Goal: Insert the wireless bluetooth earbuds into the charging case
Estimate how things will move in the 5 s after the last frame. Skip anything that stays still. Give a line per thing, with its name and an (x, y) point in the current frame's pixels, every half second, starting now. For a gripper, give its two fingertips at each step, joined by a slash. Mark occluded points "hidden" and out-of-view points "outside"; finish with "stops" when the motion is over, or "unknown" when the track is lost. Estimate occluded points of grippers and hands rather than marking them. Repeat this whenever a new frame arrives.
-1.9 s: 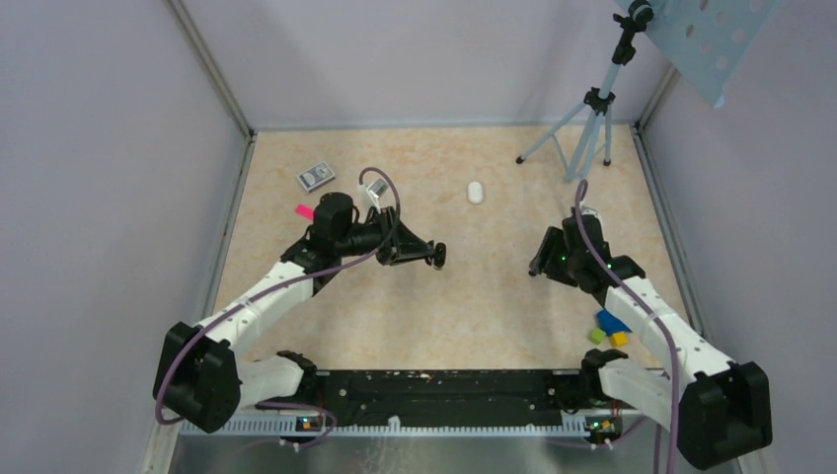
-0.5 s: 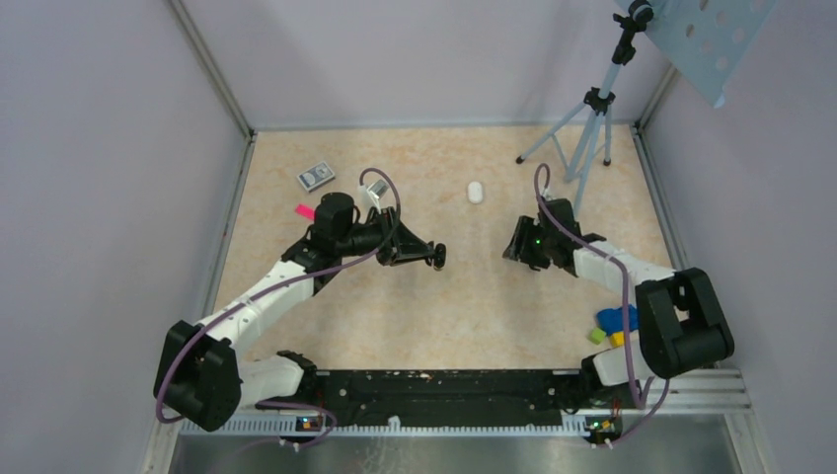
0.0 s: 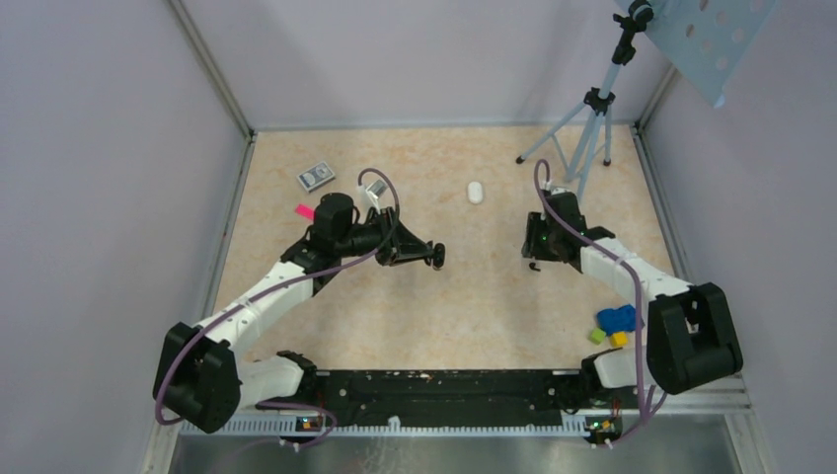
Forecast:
black charging case: (437, 255) (437, 255) (436, 256) (435, 258) (435, 259) (435, 259) (435, 259) (435, 259) (436, 263) (441, 268) (446, 270)
black earbud: (534, 267) (534, 267) (527, 271) (524, 274) (524, 275) hidden (523, 279) (523, 280) (520, 278) (496, 256) (463, 247)
robot's right gripper: (524, 250)/(538, 251) (525, 261)/(538, 262) (518, 265)/(531, 264) (512, 270)/(525, 270) (513, 273)/(527, 273) (510, 285)/(524, 284) (517, 276)/(531, 276) (520, 275)/(529, 275) (520, 277)/(524, 276) (503, 250)/(507, 249) (460, 243)/(463, 242)

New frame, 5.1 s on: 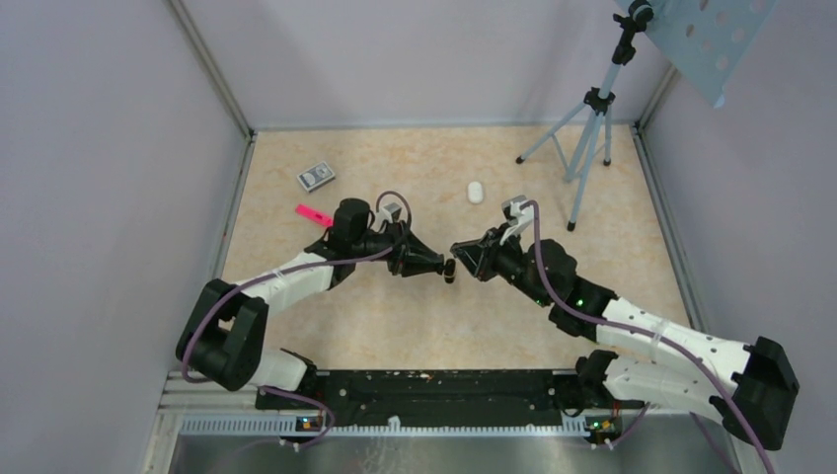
robot's right gripper: (454, 246)/(457, 244) (451, 252)/(454, 250) (449, 256)/(452, 255) (449, 259)/(452, 258) (450, 257)/(453, 256) (450, 260)/(453, 259) (447, 261)/(450, 260) (449, 260)/(451, 259) (448, 262)/(451, 261) (447, 263)/(453, 261) (447, 264)/(457, 261)

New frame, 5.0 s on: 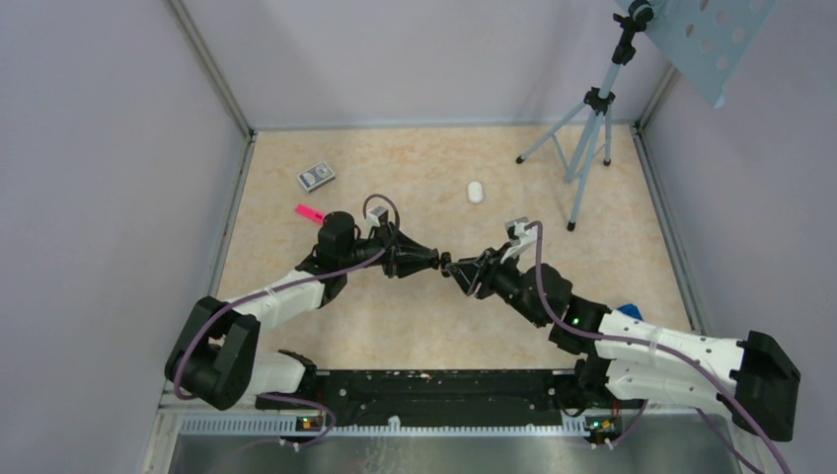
robot's right gripper: (448, 264)/(458, 260) (458, 256)/(461, 256) (451, 261)/(452, 261) (451, 261)/(451, 261) (453, 257)/(453, 257) (451, 259)/(451, 259) (451, 258)/(452, 258) (449, 255)/(450, 255) (450, 254)/(450, 254) (447, 257)/(448, 257) (461, 247)/(461, 247)

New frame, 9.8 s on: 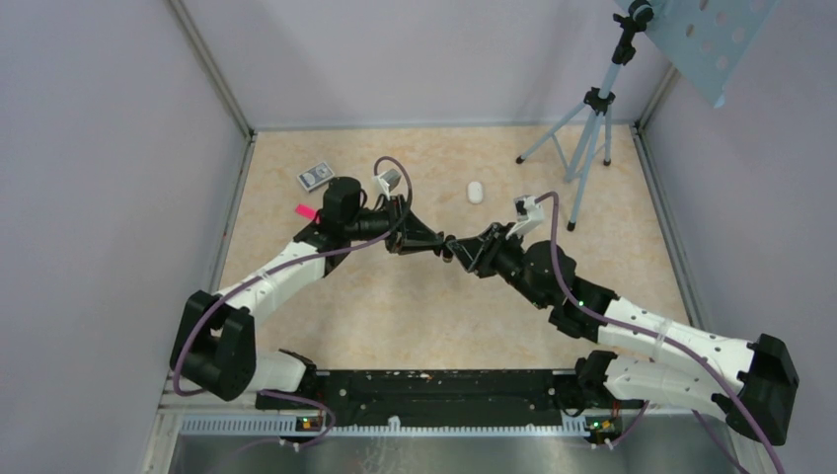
robot's right gripper: (450, 240)/(457, 240) (458, 235)/(461, 235) (453, 241)/(457, 240) (444, 241)/(452, 239) (441, 242)/(449, 239) (439, 242)/(447, 240) (438, 244)/(446, 241) (451, 233)/(460, 231) (445, 242)/(454, 240) (442, 247)/(451, 244) (475, 235)/(487, 235)

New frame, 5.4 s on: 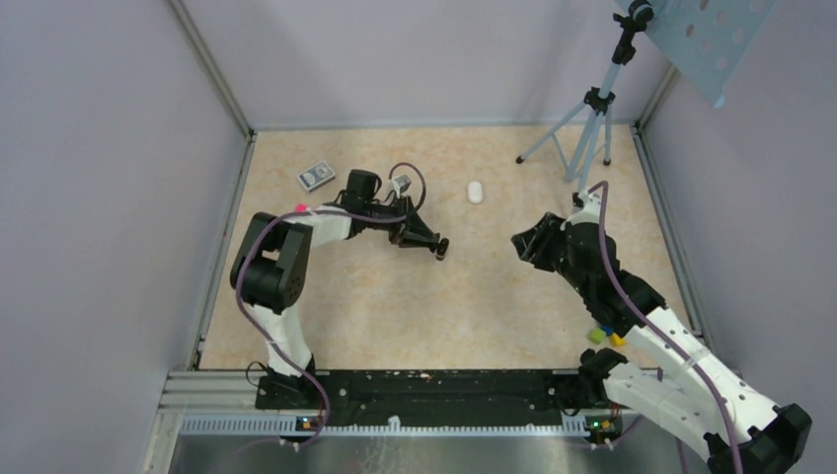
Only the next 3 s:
black charging case: (441, 247) (458, 236) (483, 251) stops
robot's left gripper: (436, 243)/(438, 239) (453, 229)/(456, 226) (478, 248)/(481, 246) (482, 245)/(486, 244) (475, 244)/(494, 240) (432, 233)/(459, 239) (358, 251)/(394, 250)
robot's right gripper: (515, 236)/(529, 240) (513, 249)/(526, 252) (517, 252)/(531, 255) (522, 256)/(537, 259) (522, 258)/(548, 265) (530, 248)/(566, 256) (532, 243)/(571, 251)

